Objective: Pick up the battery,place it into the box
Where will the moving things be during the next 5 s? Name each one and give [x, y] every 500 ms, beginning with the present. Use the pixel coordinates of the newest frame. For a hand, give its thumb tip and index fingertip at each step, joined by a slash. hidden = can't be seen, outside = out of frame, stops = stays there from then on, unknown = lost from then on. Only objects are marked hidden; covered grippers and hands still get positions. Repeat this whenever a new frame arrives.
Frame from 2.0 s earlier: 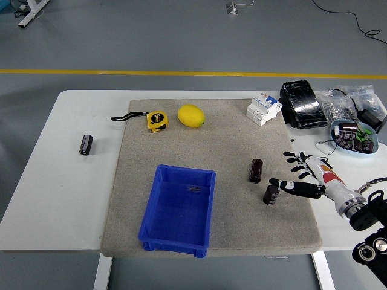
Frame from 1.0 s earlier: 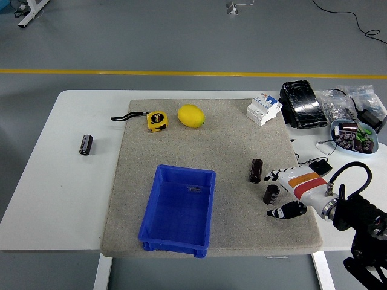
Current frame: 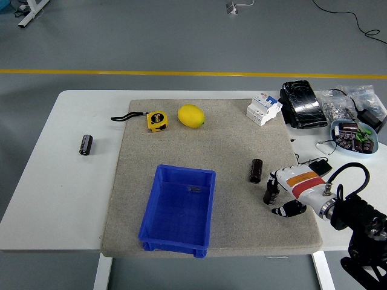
right robot hand: [272, 211]/[269, 184] [272, 209]/[269, 184] [271, 208]/[269, 184] [270, 207]/[268, 186] [270, 207]/[267, 188] [272, 205]/[268, 187] [274, 203]/[269, 185] [274, 206]/[271, 189] [270, 209]/[270, 187] [267, 210]/[268, 187] [267, 206]/[268, 186]

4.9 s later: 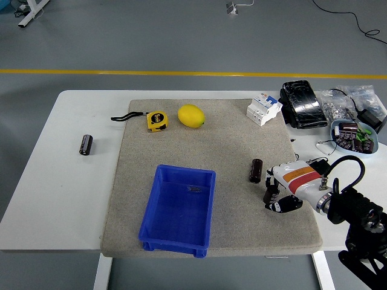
black cylindrical battery: [271, 195] [271, 195] [271, 195] [271, 195] [271, 195] [270, 195] [271, 192] [268, 188] [258, 182] [233, 181] [186, 218]
right robot hand: [265, 206]/[268, 186] [271, 204]/[268, 185] [272, 204]/[270, 185] [272, 204]/[270, 185] [273, 205]/[270, 187] [271, 205]/[268, 187] [268, 201]/[269, 186] [263, 197]/[265, 182] [251, 190]/[254, 176] [225, 190]/[228, 175] [182, 212]/[182, 196]

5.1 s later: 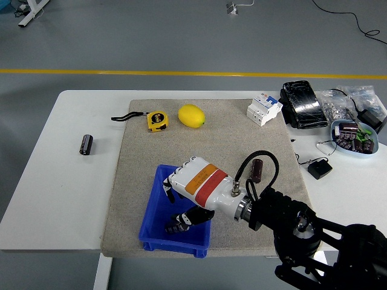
dark brown cylindrical battery: [256, 171] hidden hidden [256, 171] [256, 171] [256, 171] [256, 171] [256, 168] [241, 162] [199, 172] [192, 188]
right robot hand: [172, 217]/[172, 201] [179, 195]/[177, 176] [206, 174]/[205, 154] [241, 174]/[238, 150] [254, 181]/[250, 154] [257, 185]/[255, 159] [255, 185]/[255, 159] [254, 181]/[255, 155] [239, 176]/[239, 149] [201, 188]/[195, 157] [195, 205]/[185, 173]
human hand on the left: outside outside outside outside outside outside outside outside [39, 87]/[36, 97] [125, 155]/[119, 179] [157, 187]/[145, 209]

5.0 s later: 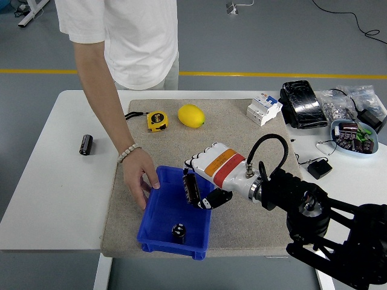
black cylindrical battery: [179, 233] [189, 231] stops
dark brown cylindrical battery: [192, 188] [189, 201] stops
blue plastic box: [177, 212] [184, 211] stops
right robot hand: [195, 205]/[185, 173] [196, 204]/[180, 163] [219, 167]/[213, 126] [250, 168]/[249, 130] [271, 162]/[273, 130] [280, 154]/[285, 129] [323, 156]/[302, 135] [353, 146]/[324, 139] [353, 142]/[326, 134] [347, 132]/[322, 127] [329, 122]/[309, 121]
human hand on the left: [157, 187]/[145, 209] [159, 189]/[151, 214] [152, 176]/[145, 205] [81, 89]/[88, 101] outside outside outside outside outside outside outside

